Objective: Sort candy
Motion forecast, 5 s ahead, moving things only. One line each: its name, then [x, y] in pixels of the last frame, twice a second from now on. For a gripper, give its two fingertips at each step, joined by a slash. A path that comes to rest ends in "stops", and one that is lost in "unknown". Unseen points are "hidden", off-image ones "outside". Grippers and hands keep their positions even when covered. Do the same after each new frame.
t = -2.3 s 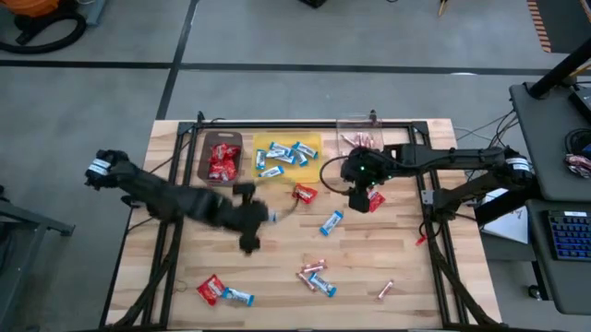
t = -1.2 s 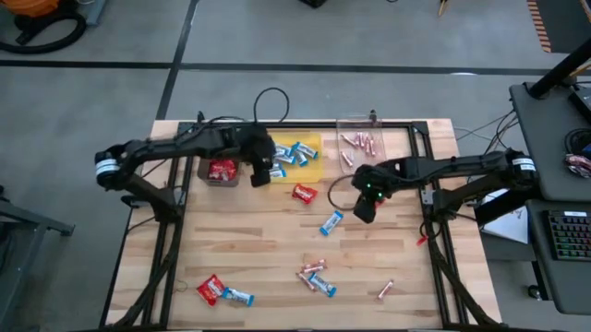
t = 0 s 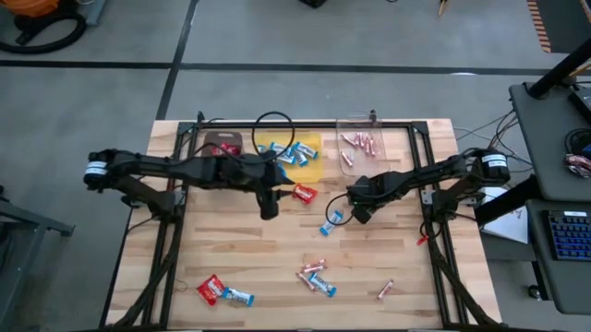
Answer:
red candy packet: hidden hidden [341, 228] [331, 254] [331, 254] [330, 254] [330, 253] [329, 249] [317, 229] [302, 210] [266, 178]
robot's left gripper: [294, 185]/[295, 192] [297, 194]/[298, 201] [322, 214]/[319, 227] [324, 218]/[320, 234] [314, 229]/[310, 243] [314, 229]/[311, 243] [313, 229]/[310, 243] [305, 231]/[303, 244] [308, 216]/[309, 228] [311, 217]/[311, 218] [261, 174]/[261, 174]
robot's right gripper: [369, 203]/[372, 200] [371, 207]/[371, 207] [342, 228]/[342, 227] [339, 235]/[339, 235] [336, 245]/[336, 245] [333, 253]/[332, 243] [332, 254]/[331, 244] [332, 247]/[332, 246] [317, 216]/[317, 215] [313, 214]/[313, 211] [316, 199]/[320, 189]

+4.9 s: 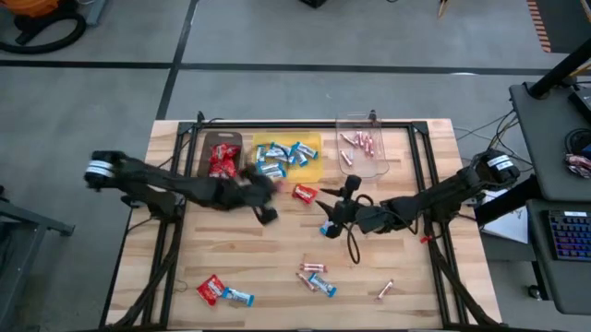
red candy packet: [274, 185] [231, 150] [228, 147] [225, 153] hidden [224, 157] stops
blue and white candy bar: [331, 222] [331, 222] [331, 222] [331, 222] [331, 222] [330, 222] [328, 221] [316, 205] [299, 168] stops
robot's left gripper: [280, 190]/[280, 191] [225, 158]/[225, 158] [221, 157]/[225, 160] [217, 142]/[223, 146] [254, 158]/[258, 165] [268, 178]/[272, 186] [276, 183]/[279, 191] [276, 185]/[280, 193] [266, 197]/[269, 205] [251, 229]/[252, 237] [229, 264]/[234, 277]
robot's right gripper: [317, 200]/[320, 190] [316, 200]/[320, 190] [315, 201]/[319, 191] [315, 206]/[318, 196] [335, 225]/[333, 215] [336, 223]/[334, 214] [335, 223]/[334, 218] [325, 215]/[324, 213] [305, 169]/[305, 166] [299, 170]/[302, 160] [302, 176]/[304, 164]

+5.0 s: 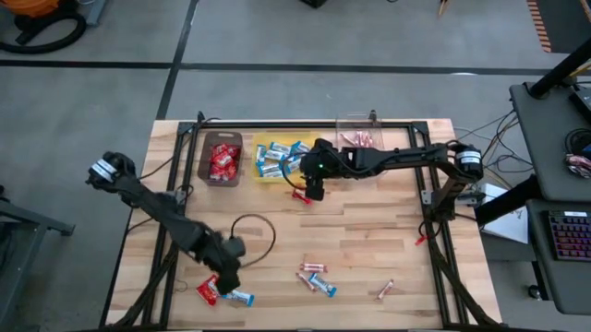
red candy packet: [304, 193] [304, 193] [304, 193] [305, 193] [304, 194] [303, 194] [301, 200] [298, 217] [292, 224] [285, 221] [256, 183]
red candy packet: [211, 290] hidden hidden hidden [205, 278] stops
robot's left gripper: [229, 264]/[234, 277] [202, 286]/[211, 299] [203, 272]/[211, 284] [236, 258]/[240, 272] [252, 228]/[255, 239] [257, 217]/[260, 225] [268, 222]/[270, 231] [282, 216]/[285, 228] [289, 218]/[292, 231] [290, 225]/[290, 226] [256, 179]/[256, 180]
robot's right gripper: [302, 176]/[304, 164] [301, 177]/[303, 166] [304, 197]/[305, 187] [308, 201]/[311, 192] [305, 202]/[308, 193] [303, 201]/[306, 193] [305, 204]/[305, 204] [301, 216]/[301, 216] [298, 225]/[298, 225] [295, 224]/[295, 222] [304, 205]/[305, 197]

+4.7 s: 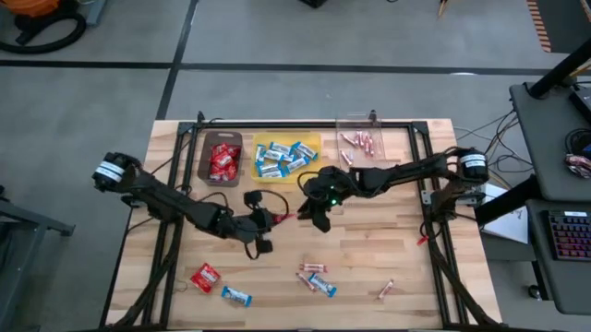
red candy packet: [282, 218] [244, 168] [229, 155] hidden hidden [226, 166] stops
robot's left gripper: [282, 216]/[283, 217] [236, 162]/[236, 163] [218, 149]/[223, 153] [244, 171]/[250, 179] [260, 207]/[264, 219] [261, 227]/[264, 239] [257, 237]/[258, 250] [257, 237]/[258, 249] [260, 241]/[260, 254] [258, 249]/[259, 262] [257, 248]/[259, 260]
robot's right gripper: [298, 218]/[298, 213] [305, 208]/[306, 199] [305, 209]/[306, 200] [324, 234]/[325, 226] [360, 277]/[365, 269] [385, 286]/[394, 282] [384, 293]/[394, 291] [381, 291]/[387, 290] [354, 285]/[354, 285] [323, 215]/[323, 215] [363, 142]/[363, 142]

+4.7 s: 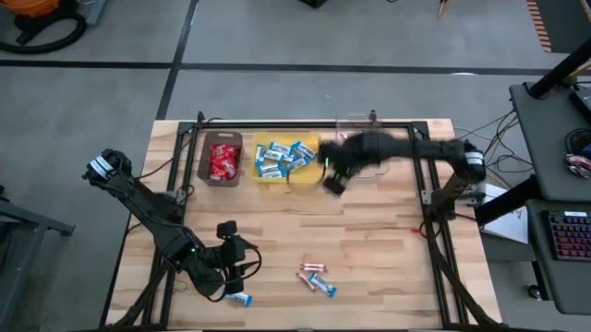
pink candy roll: [313, 267] [313, 267] [313, 267] [313, 267] [313, 267] [313, 266] [313, 264] [313, 263] [311, 249] [311, 234] [313, 233]
robot's left gripper: [258, 248]/[259, 261] [258, 247]/[260, 259] [258, 244]/[261, 256] [265, 248]/[267, 261] [286, 250]/[288, 262] [308, 250]/[307, 261] [312, 254]/[311, 265] [309, 253]/[308, 261] [306, 248]/[306, 248] [306, 234]/[306, 235] [307, 233]/[307, 234]
robot's right gripper: [340, 171]/[340, 171] [365, 144]/[365, 144] [356, 153]/[360, 149] [346, 152]/[351, 146] [343, 174]/[346, 166] [341, 201]/[343, 192] [343, 210]/[344, 200] [342, 213]/[343, 204] [332, 227]/[332, 218] [321, 240]/[320, 229] [314, 240]/[314, 232]

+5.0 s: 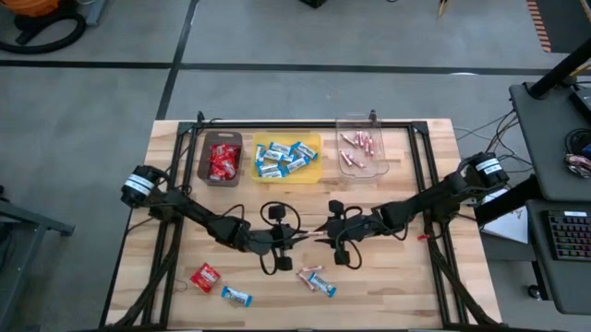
blue and white candy bar: [236, 296] [236, 296] [236, 296] [236, 296] [236, 296] [236, 296] [238, 291] [248, 267] [258, 242] [267, 210] [275, 167]
pink candy roll: [313, 233] hidden hidden hidden hidden hidden [365, 144] stops
robot's left gripper: [307, 233]/[307, 234] [307, 231]/[308, 235] [293, 224]/[295, 236] [262, 241]/[264, 252] [246, 261]/[246, 272] [233, 284]/[231, 302] [232, 288]/[230, 304] [232, 290]/[232, 294] [249, 271]/[249, 273] [263, 191]/[263, 191] [273, 160]/[273, 161]
robot's right gripper: [314, 240]/[314, 232] [314, 235]/[314, 234] [326, 208]/[326, 208] [354, 145]/[354, 145] [355, 145]/[362, 139] [345, 174]/[350, 166] [344, 202]/[349, 193] [332, 223]/[334, 212] [306, 245]/[306, 234] stops

